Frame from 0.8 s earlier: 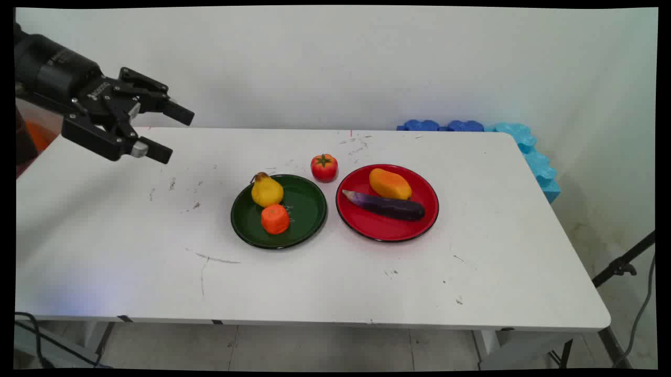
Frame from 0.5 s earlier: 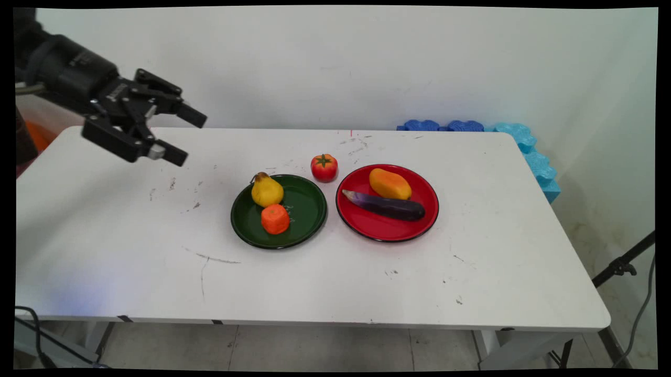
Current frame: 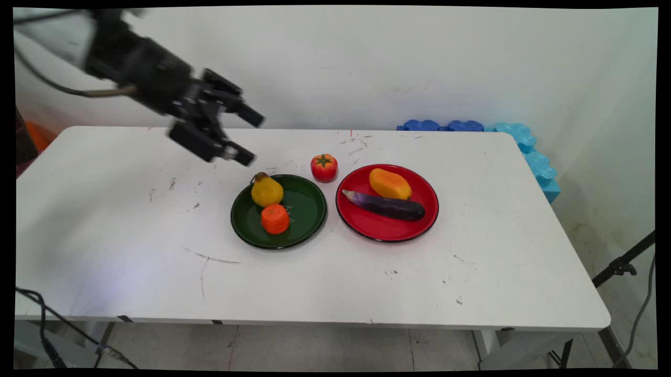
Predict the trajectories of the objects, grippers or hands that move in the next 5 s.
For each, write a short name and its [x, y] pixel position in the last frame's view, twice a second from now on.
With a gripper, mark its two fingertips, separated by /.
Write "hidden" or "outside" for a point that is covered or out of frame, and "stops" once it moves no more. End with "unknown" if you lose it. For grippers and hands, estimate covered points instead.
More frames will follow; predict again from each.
purple eggplant: [386, 206] [386, 206] [386, 206] [386, 206] [387, 206] [391, 207] [393, 197] [378, 192] [355, 207] [342, 240] [341, 264]
black two-finger gripper: [261, 121]/[252, 160] [319, 138]/[316, 175] [342, 159]/[339, 190] [362, 180]/[359, 206] [377, 196]/[374, 216] [381, 199]/[379, 214] [384, 190]/[382, 203] [368, 186]/[364, 200] [343, 203]/[337, 217] [330, 236]/[323, 249] [329, 260]/[322, 274]

